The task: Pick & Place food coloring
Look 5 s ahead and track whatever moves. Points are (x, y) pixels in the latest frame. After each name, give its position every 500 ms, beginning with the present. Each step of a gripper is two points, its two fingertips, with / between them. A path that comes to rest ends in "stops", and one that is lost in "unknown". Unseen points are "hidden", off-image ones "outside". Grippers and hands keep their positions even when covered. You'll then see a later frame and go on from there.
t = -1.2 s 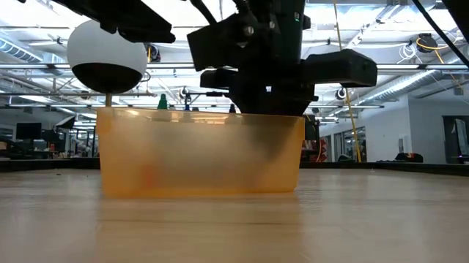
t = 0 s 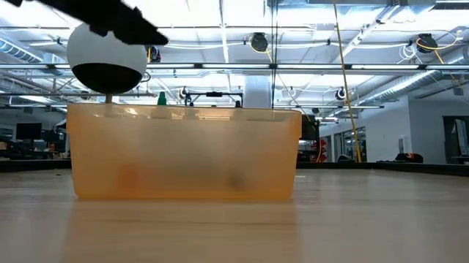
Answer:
robot's left gripper: (171, 39)/(162, 28) (135, 56)/(124, 44) (119, 73)/(105, 61) (118, 84)/(105, 73) stops
robot's right gripper: outside (337, 19)/(334, 25) (338, 74)/(336, 78) (347, 73)/(347, 76) (352, 79)/(353, 81) stops

